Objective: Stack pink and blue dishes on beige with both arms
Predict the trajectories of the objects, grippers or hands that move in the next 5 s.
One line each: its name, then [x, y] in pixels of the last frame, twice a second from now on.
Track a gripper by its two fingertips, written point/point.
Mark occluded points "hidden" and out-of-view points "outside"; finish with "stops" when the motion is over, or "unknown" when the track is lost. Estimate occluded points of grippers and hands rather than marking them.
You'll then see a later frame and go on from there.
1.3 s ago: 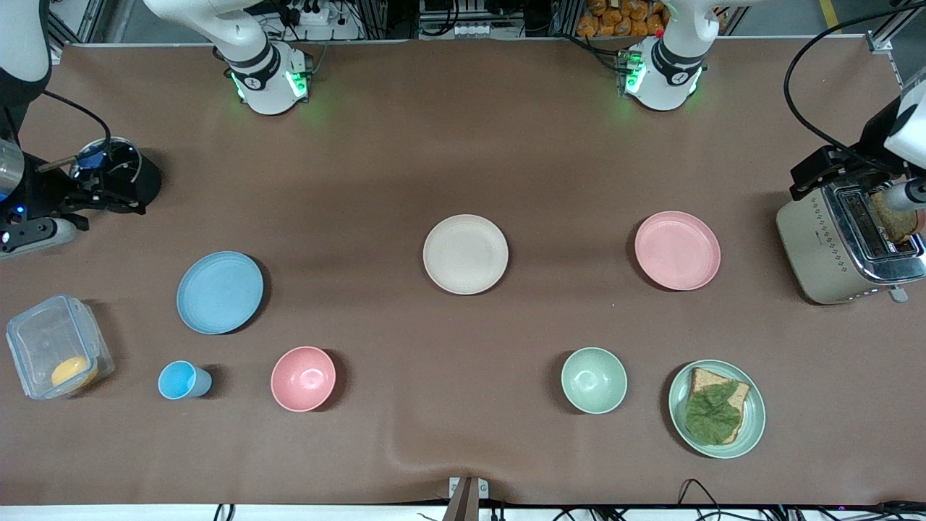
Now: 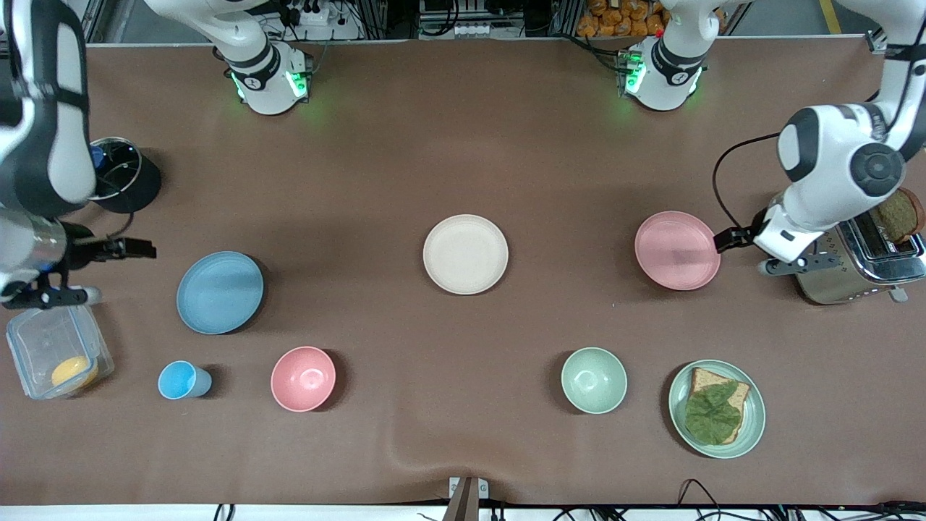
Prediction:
pink plate: [677, 250] [677, 257] [676, 263] [661, 267] [582, 265] [506, 250] [480, 246] [474, 252] [468, 257] stops
blue plate: [220, 292] [224, 292] [228, 292] [232, 291] [233, 282] [241, 266] [275, 266] [321, 265] [367, 264] [410, 263] [447, 262]
robot's left gripper: [721, 249]/[762, 243] [702, 253]/[738, 247] [703, 255]/[725, 251] [715, 262]/[717, 262] [637, 254]/[639, 254] [546, 237]/[548, 237] [520, 235]/[521, 234] [504, 244]/[506, 243] [494, 265]/[518, 253] [605, 283]/[646, 260] [692, 261]/[742, 241]
robot's right gripper: [106, 256]/[152, 252] [156, 273]/[193, 275] [175, 287]/[203, 289] [192, 289]/[195, 289] [190, 281]/[191, 281] [196, 263]/[197, 263] [232, 258]/[233, 258] [263, 258]/[264, 258] [306, 257]/[307, 257] [386, 244]/[387, 245] [406, 245]/[407, 245]

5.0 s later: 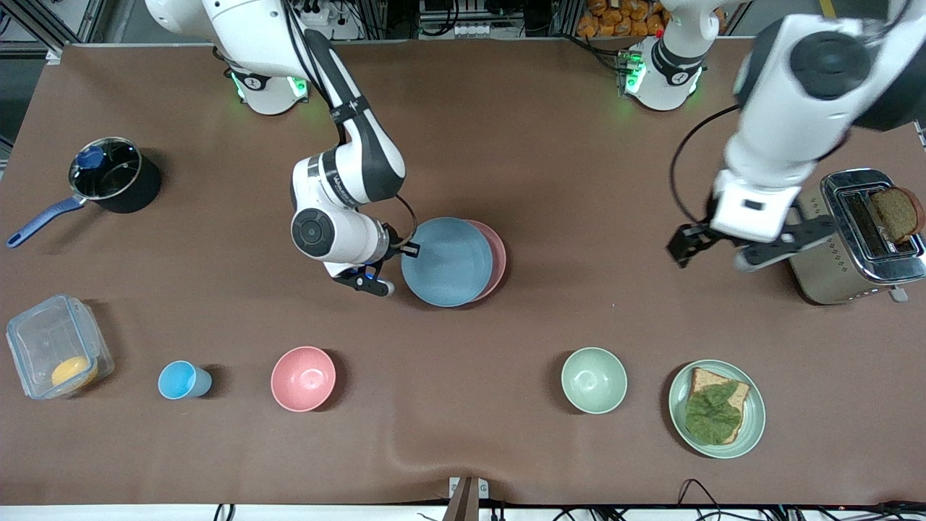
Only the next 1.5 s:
robot's left gripper: [684, 263]/[733, 243] [761, 225]/[817, 212] [778, 212]/[836, 205] [785, 202]/[844, 195]
robot's right gripper: [406, 244]/[407, 245] [412, 243]/[414, 243] [392, 241]/[416, 249] [264, 246]/[300, 253]

